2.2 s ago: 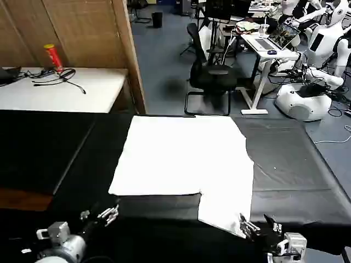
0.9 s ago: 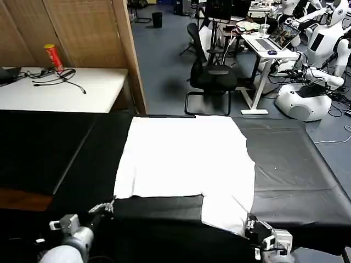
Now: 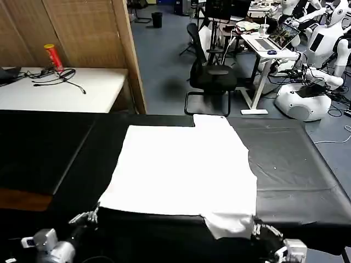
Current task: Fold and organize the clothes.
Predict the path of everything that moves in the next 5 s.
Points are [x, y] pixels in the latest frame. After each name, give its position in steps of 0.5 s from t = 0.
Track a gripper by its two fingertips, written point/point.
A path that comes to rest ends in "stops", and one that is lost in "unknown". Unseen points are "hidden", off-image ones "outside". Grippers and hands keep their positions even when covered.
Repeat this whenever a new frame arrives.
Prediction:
white printed T-shirt: [188, 172] [188, 163] [185, 156] [185, 155] [185, 155] [185, 155] [184, 159] [179, 168] [174, 174] stops
robot's left gripper: [102, 201]/[102, 201] [106, 179]/[106, 179] [112, 170]/[112, 170] [106, 166]/[123, 163] [104, 172]/[122, 169] [109, 183]/[118, 182] [111, 187]/[111, 187] [102, 201]/[102, 201] [78, 215]/[100, 214] [75, 175]/[96, 172] [94, 141]/[111, 138]
robot's right gripper: [250, 199]/[251, 199] [250, 168]/[250, 168] [244, 157]/[244, 157] [231, 154]/[247, 155] [240, 169]/[258, 168] [245, 182]/[251, 181] [251, 188]/[253, 188] [252, 201]/[254, 201] [240, 203]/[261, 201] [240, 153]/[260, 151] [226, 127]/[242, 126]

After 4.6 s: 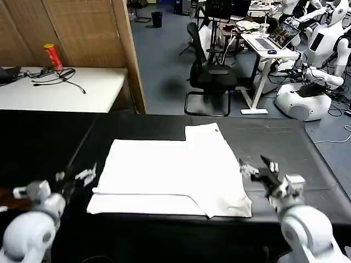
white printed T-shirt: [173, 175] [173, 175] [173, 175] [173, 175] [173, 174] [174, 174] [174, 173] [173, 177] [173, 183] [173, 186] [172, 187]
robot's left gripper: [78, 163]/[98, 161] [99, 138]/[116, 136] [109, 139]/[124, 138] [115, 139]/[120, 139] [118, 141]/[118, 141] [116, 137]/[116, 137] [111, 134]/[111, 134] [105, 147]/[105, 147] [105, 164]/[105, 164] [104, 174]/[104, 174] [103, 177]/[103, 177]
robot's right gripper: [239, 144]/[258, 142] [224, 126]/[240, 126] [215, 129]/[229, 128] [214, 131]/[224, 131] [219, 130]/[220, 130] [219, 124]/[220, 124] [222, 123]/[223, 123] [229, 135]/[230, 135] [233, 155]/[234, 155] [231, 171]/[232, 171] [230, 174]/[231, 173]

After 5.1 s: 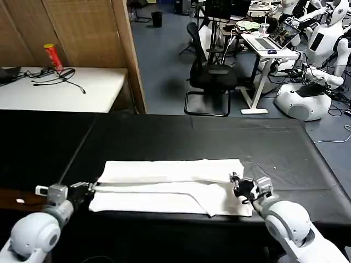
white printed T-shirt: [172, 187] [171, 187] [170, 188] [170, 188] [169, 188] [167, 186] [168, 186] [168, 186] [169, 186] [162, 186] [142, 184]
robot's left gripper: [102, 178]/[102, 178] [90, 186]/[109, 189] [86, 177]/[107, 181] [99, 163]/[116, 162] [107, 166]/[109, 166] [101, 160]/[117, 160] [94, 154]/[111, 156] [92, 172]/[110, 171] [99, 180]/[106, 180] [104, 179]/[104, 179] [66, 168]/[66, 168]
robot's right gripper: [230, 173]/[231, 173] [223, 180]/[240, 173] [231, 166]/[249, 161] [229, 158]/[246, 156] [229, 160]/[235, 160] [233, 162]/[235, 162] [229, 157]/[246, 156] [228, 156]/[246, 155] [226, 153]/[245, 152] stops

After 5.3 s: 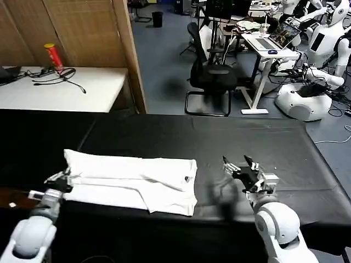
white printed T-shirt: [131, 182] [149, 184] [156, 186] [160, 186] stops
robot's left gripper: [71, 168]/[71, 168] [129, 166]/[129, 166] [172, 173]/[172, 173] [181, 170]/[181, 170] [182, 168]/[199, 167] [143, 155]/[161, 156] [132, 161]/[151, 163] [131, 164]/[150, 165] [127, 163]/[145, 164] [122, 165]/[140, 164] [126, 172]/[138, 169]
robot's right gripper: [225, 153]/[244, 152] [232, 157]/[251, 157] [230, 160]/[249, 159] [227, 161]/[246, 161] [217, 163]/[235, 160] [178, 180]/[194, 168] [159, 197]/[169, 184] [168, 192]/[169, 191] [183, 199]/[188, 192] [189, 208]/[207, 195] [198, 191]/[217, 181]

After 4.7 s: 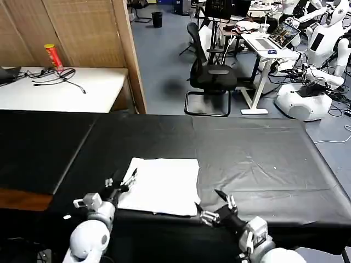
white printed T-shirt: [161, 186] [161, 186] [153, 185] [126, 182] [125, 182] [125, 183] [124, 183] [126, 183] [129, 182] [163, 175] [180, 169]
robot's left gripper: [122, 169]/[139, 167] [132, 172]/[135, 172] [131, 171]/[131, 171] [98, 164]/[98, 164] [62, 136]/[62, 136] [136, 165]/[155, 169] [147, 152]/[167, 158] [123, 149]/[144, 154] [108, 150]/[130, 153] [104, 155]/[125, 158] [105, 159]/[126, 161]
robot's right gripper: [194, 199]/[213, 188] [199, 190]/[218, 180] [203, 186]/[222, 177] [210, 180]/[229, 173] [211, 179]/[230, 173] [206, 185]/[224, 179] [182, 182]/[199, 177] [156, 173]/[172, 169] [161, 167]/[162, 167] [192, 165]/[193, 164] [206, 155]/[220, 149]

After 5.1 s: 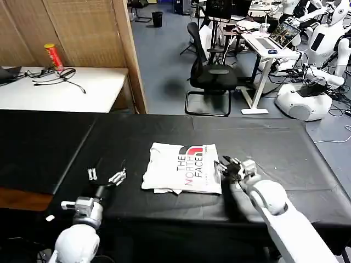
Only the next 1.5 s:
robot's left gripper: [105, 160]/[126, 161] [110, 164]/[130, 166] [111, 181]/[131, 181] [104, 201]/[126, 201]
robot's right gripper: [208, 157]/[223, 150] [225, 155]/[243, 149] [233, 180]/[255, 174] [243, 215]/[267, 214]

